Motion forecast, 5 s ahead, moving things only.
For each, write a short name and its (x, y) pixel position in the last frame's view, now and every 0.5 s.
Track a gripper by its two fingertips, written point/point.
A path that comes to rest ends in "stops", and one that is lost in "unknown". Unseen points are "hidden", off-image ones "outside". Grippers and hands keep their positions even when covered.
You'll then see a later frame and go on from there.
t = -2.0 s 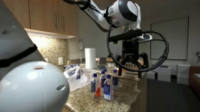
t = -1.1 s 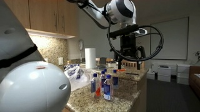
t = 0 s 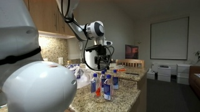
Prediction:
clear bottle with blue cap: (108, 88) (108, 88) (108, 88) (110, 82) (113, 74) (111, 60) (99, 62) (90, 67) (82, 74) (77, 79) (78, 81)
clear bottle with blue cap and red flower: (95, 86) (95, 86) (95, 86) (95, 86) (95, 86) (95, 86) (95, 86) (94, 86) (91, 86) (89, 87) (89, 87)
gripper: (108, 69)/(100, 69) (112, 77)/(105, 74) (110, 79)/(106, 76) (108, 80)/(106, 79) (114, 70)/(111, 69) (112, 52)/(109, 52) (101, 56)/(98, 55) (92, 64)/(89, 62) (86, 73)/(84, 70) (80, 72)/(78, 70) (80, 72)/(78, 69)

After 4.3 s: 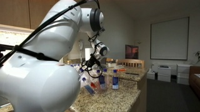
clear bottle with blue cap: (77, 78) (78, 80) (79, 82) (80, 84) stops
clear bottle with blue cap: (102, 81) (100, 82) (99, 84) (97, 85) stops
gripper: (81, 72)/(79, 70) (80, 72)/(78, 69) (79, 73)/(75, 68) (82, 73)/(76, 66) (96, 70)/(88, 66) (101, 72)/(92, 69) (101, 65)/(92, 64) (104, 69)/(96, 67) (109, 70)/(104, 69) (109, 71)/(107, 71) (109, 70)/(107, 70)

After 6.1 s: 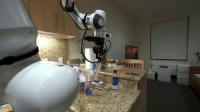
clear bottle with blue cap: (96, 69) (86, 70) (79, 72) hidden hidden hidden hidden hidden hidden hidden hidden
gripper: (100, 60)/(98, 59) (93, 63)/(90, 62) (86, 67)/(84, 65) (78, 75)/(76, 72) (77, 71)/(73, 66) (90, 65)/(83, 59) (107, 61)/(98, 57) (112, 73)/(103, 70) (115, 70)/(108, 68) (118, 68)/(113, 66) (121, 71)/(118, 70)

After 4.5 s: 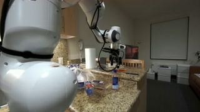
clear bottle with blue cap: (115, 80) (115, 80) (115, 80) (115, 80) (115, 80) (112, 79) (102, 75) (92, 72) (81, 72) hidden hidden
gripper: (118, 68)/(112, 66) (121, 71)/(118, 70) (120, 73)/(117, 72) (118, 71)/(115, 70) (117, 73)/(116, 73) (115, 72)/(114, 72) (114, 64)/(113, 63) (102, 60)/(101, 58) (87, 68)/(85, 66) (77, 73)/(76, 70) (79, 73)/(75, 68)

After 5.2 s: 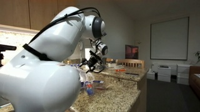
gripper: (86, 73)/(80, 67) (94, 73)/(85, 70) (97, 72)/(88, 71) (98, 71)/(89, 70) (94, 78)/(85, 77) (87, 82)/(79, 81) (89, 83)/(80, 82) (86, 84)/(78, 82) (83, 79)/(75, 77) (88, 75)/(80, 73) (90, 78)/(82, 75)

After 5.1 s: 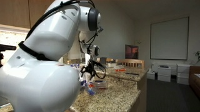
gripper: (90, 80)/(82, 77) (89, 86)/(81, 83) (89, 86)/(81, 86) (90, 83)/(81, 83) (94, 76)/(85, 78) (99, 72)/(91, 75) (99, 72)/(91, 75) (98, 74)/(91, 78) (94, 78)/(89, 82) (96, 77)/(90, 80) (94, 78)/(89, 81)

